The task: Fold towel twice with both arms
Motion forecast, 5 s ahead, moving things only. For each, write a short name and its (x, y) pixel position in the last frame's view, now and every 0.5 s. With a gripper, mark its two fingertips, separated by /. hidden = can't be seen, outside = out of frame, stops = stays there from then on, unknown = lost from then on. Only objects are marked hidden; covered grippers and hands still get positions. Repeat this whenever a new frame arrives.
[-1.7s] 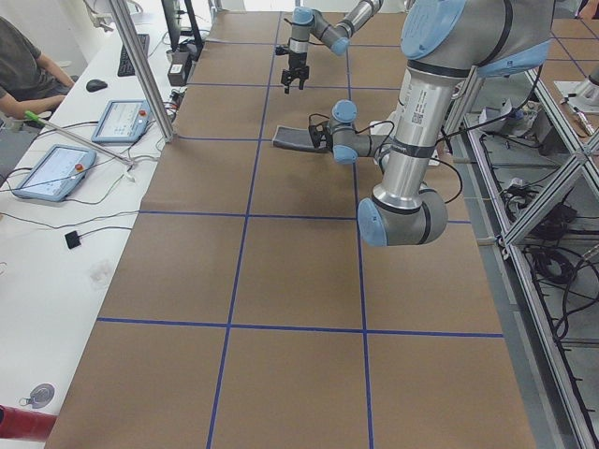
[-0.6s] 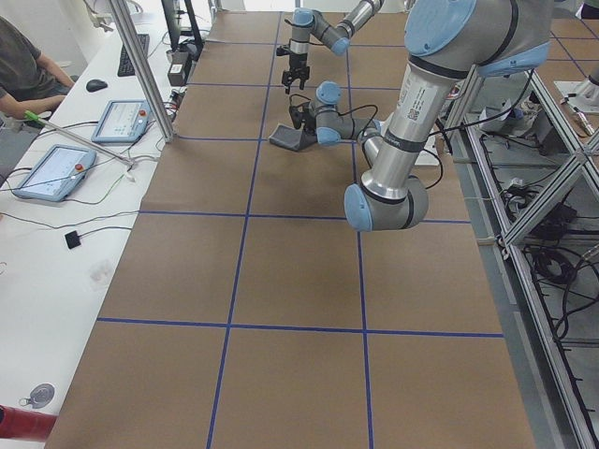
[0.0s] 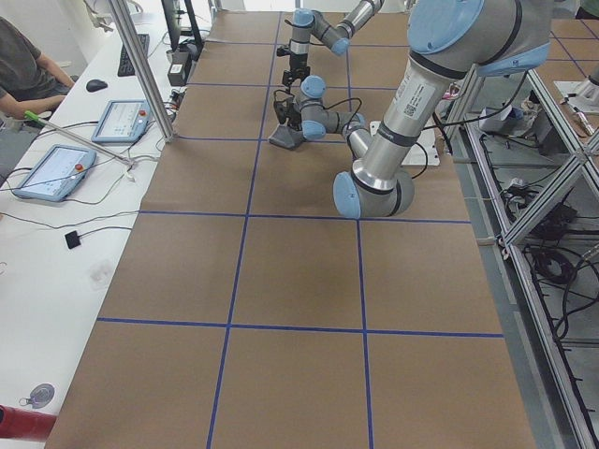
robot's left gripper: (289, 124)/(289, 124) (276, 123)/(276, 122) (273, 124)/(273, 123) (271, 125)/(271, 124) (267, 125)/(266, 124) (263, 128)/(262, 124) (259, 131)/(252, 113) (259, 131)/(252, 112) (262, 133)/(254, 116) (261, 133)/(253, 116) (257, 131)/(249, 114)

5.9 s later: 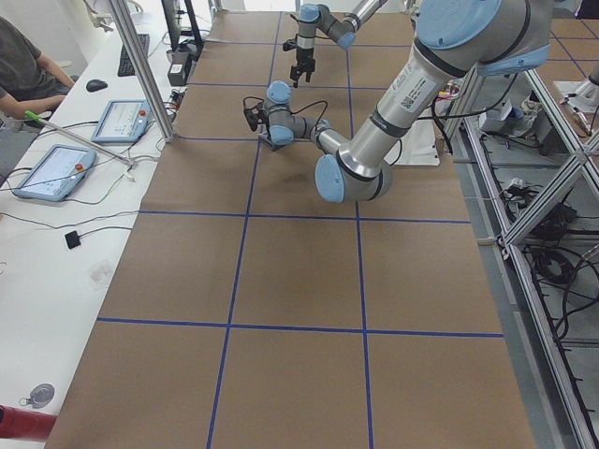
robot's left gripper: (268, 137)/(260, 118) (273, 143)/(265, 125) (272, 139)/(263, 121) (276, 137)/(267, 119) (280, 139)/(271, 122) (277, 134)/(268, 116) (278, 146)/(268, 126) (273, 208)/(270, 184) (261, 274)/(270, 249) (271, 285)/(281, 258) (276, 280)/(283, 251)
robot's right gripper: (297, 89)/(308, 84) (297, 89)/(308, 84) (297, 88)/(308, 83) (298, 88)/(309, 83) (297, 86)/(309, 81) (296, 84)/(308, 79) (293, 75)/(304, 70) (289, 53)/(298, 48) (292, 36)/(295, 28) (297, 25)/(296, 16) (297, 22)/(297, 13)

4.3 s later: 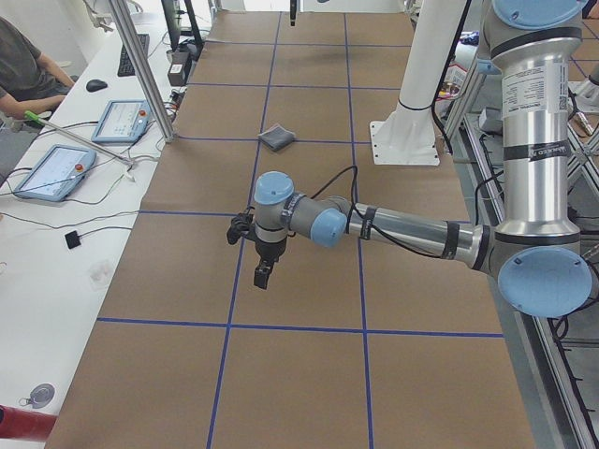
robot's left gripper: (263, 287)/(274, 262) (276, 281)/(284, 252) (277, 282)/(284, 252) (278, 297)/(282, 266) (276, 304)/(279, 272) (273, 308)/(277, 275) (275, 309)/(277, 276) (275, 308)/(278, 275) (274, 306)/(277, 274) (272, 301)/(275, 269) (272, 301)/(275, 269)
robot's right gripper: (295, 28)/(296, 20) (297, 23)/(297, 14) (297, 22)/(298, 13) (297, 18)/(299, 10) stops

